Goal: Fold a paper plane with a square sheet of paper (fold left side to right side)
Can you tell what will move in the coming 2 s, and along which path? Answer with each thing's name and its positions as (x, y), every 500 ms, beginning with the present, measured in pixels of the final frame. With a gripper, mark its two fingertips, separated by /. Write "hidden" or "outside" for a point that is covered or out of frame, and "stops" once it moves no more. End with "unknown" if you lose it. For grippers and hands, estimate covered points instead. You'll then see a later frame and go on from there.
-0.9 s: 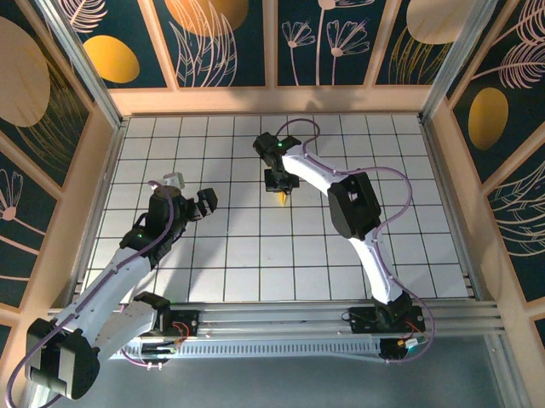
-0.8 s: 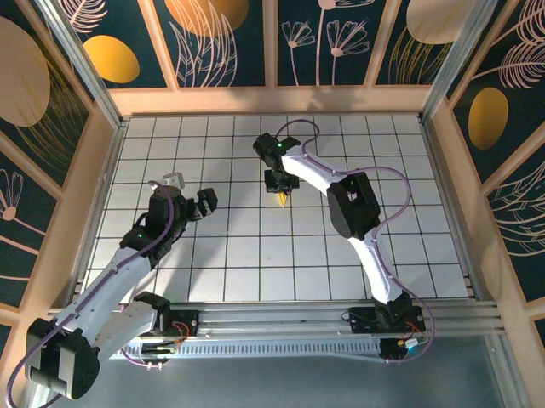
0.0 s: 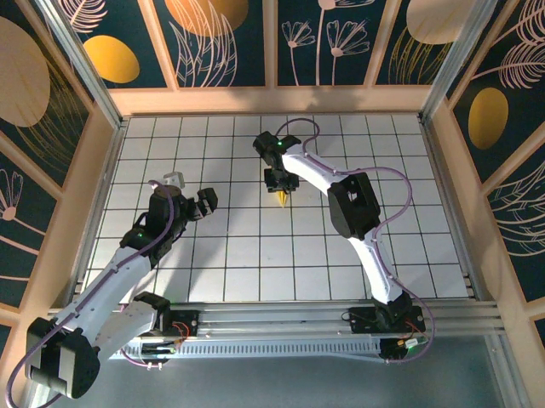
robot's left gripper: (181, 200)/(209, 192) (149, 193)/(176, 178) (118, 202)/(146, 185) (124, 199)/(153, 186) (138, 191)/(168, 182)
robot's right gripper: (277, 190)/(287, 190) (292, 171)/(316, 170) (366, 191)/(396, 198) (365, 187)/(393, 191) (368, 184)/(396, 187)

